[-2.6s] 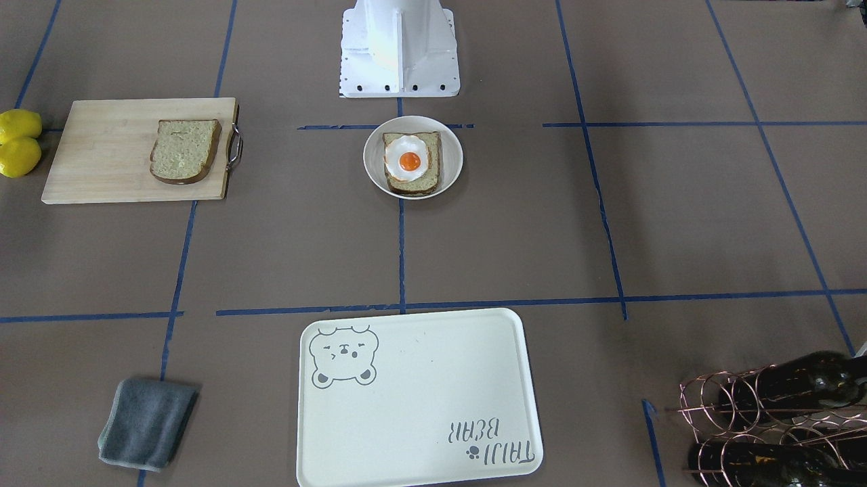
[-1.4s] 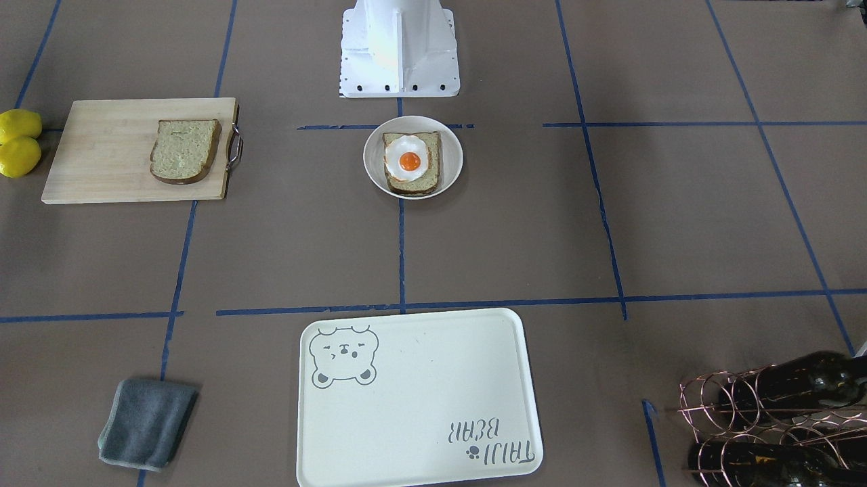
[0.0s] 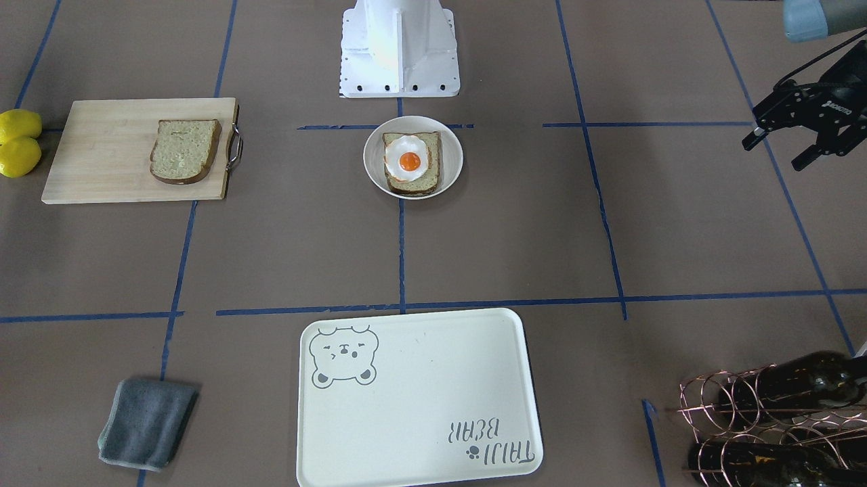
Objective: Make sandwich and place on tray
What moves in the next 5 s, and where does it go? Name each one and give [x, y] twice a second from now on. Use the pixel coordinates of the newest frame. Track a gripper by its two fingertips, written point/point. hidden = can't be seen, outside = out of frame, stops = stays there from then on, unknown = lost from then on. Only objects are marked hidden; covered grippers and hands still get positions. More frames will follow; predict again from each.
robot's left gripper: [794, 167]/[747, 149] [783, 165]/[735, 147] [843, 164]/[790, 146] outside/[856, 135] outside/[866, 124] outside stops
robot's right gripper: outside outside outside outside [43, 165]/outside [143, 154]/[99, 163] [177, 142]/[148, 147] [169, 142]/[144, 147] [171, 143]/[149, 148] [172, 146]/[155, 149] [168, 148]/[161, 149]

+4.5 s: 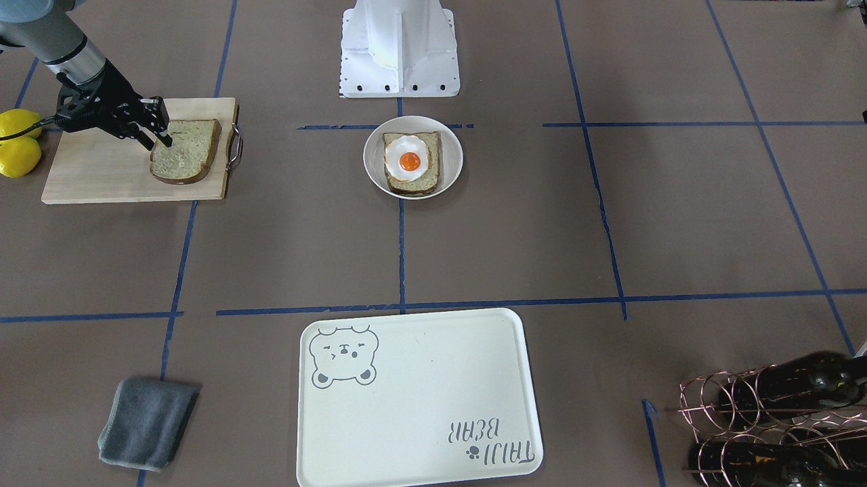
plain bread slice: [186, 150] [188, 149] [192, 148] [215, 143] [238, 137] [287, 137] [354, 139] [412, 141] [412, 146] stops
robot's right gripper: [172, 146]/[155, 149] [168, 148]/[161, 149] [172, 144]/[168, 145] [188, 134]/[186, 135] [239, 134]/[237, 135] [317, 141]/[314, 142] [388, 132]/[385, 133] [395, 142]/[392, 143] [394, 147]/[390, 148] [406, 142]/[373, 150] [366, 167]/[319, 178]

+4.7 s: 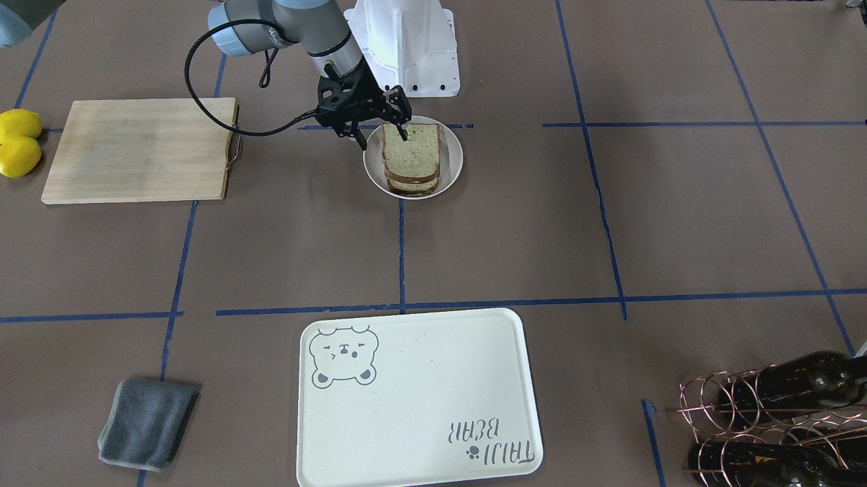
robot's left gripper: outside outside outside outside/[839, 146] [774, 173]/[721, 156] [598, 154]/[551, 144] [505, 152]/[466, 146] [481, 159]/[460, 157] [471, 158]/[454, 156] [464, 161]/[452, 160] [455, 160]/[452, 160]
robot's right gripper: [403, 144]/[363, 153] [334, 182]/[285, 194] [155, 211]/[96, 232] outside outside stops

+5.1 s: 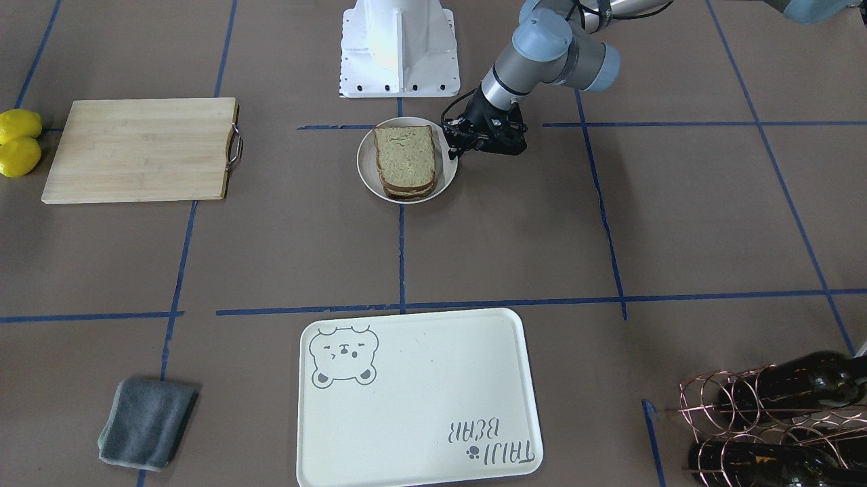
plain bread slice: [405, 157] [402, 156] [403, 177] [409, 239] [408, 304] [408, 369] [409, 386] stops
round white plate: [406, 160] [404, 160] [407, 183] [416, 248] [418, 311] [420, 375] [421, 392] stops
egg-topped bread slice: [406, 166] [404, 166] [407, 190] [416, 254] [417, 317] [418, 379] [420, 396] stops
robot's left gripper: [454, 159]/[453, 159] [451, 157]/[449, 157] [462, 188]/[460, 188] [474, 244]/[472, 244] [478, 320]/[476, 320] [478, 364]/[475, 365] [482, 376]/[480, 377] [490, 378]/[471, 381] [493, 368]/[442, 373] [523, 321]/[470, 318] [649, 248]/[591, 235]

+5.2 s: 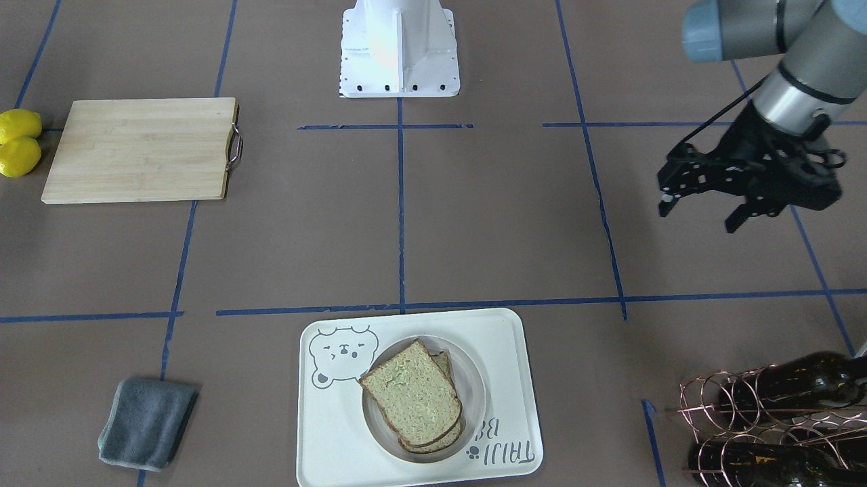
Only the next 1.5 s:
robot's left gripper: [724, 230]/[663, 215] outside/[824, 178] outside outside

